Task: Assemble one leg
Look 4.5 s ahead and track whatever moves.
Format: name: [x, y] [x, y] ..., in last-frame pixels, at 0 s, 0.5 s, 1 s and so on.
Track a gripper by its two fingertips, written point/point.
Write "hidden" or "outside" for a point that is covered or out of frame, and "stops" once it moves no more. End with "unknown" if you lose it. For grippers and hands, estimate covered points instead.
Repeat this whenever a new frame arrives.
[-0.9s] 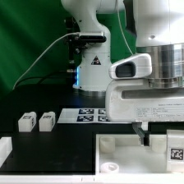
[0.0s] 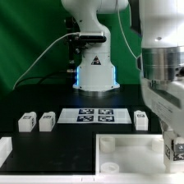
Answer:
white square tabletop with sockets: [139, 155] [139, 155] [139, 155] [139, 155] [139, 155] [139, 154] [138, 152] [138, 150] [138, 155] [138, 155]
gripper: [170, 143]/[179, 150] [180, 143]/[177, 150] [179, 140]/[178, 155] [170, 142]/outside [159, 147]/outside [169, 147]/outside [173, 144]/[178, 153] [177, 144]/[175, 152] [177, 140]/[174, 158] outside

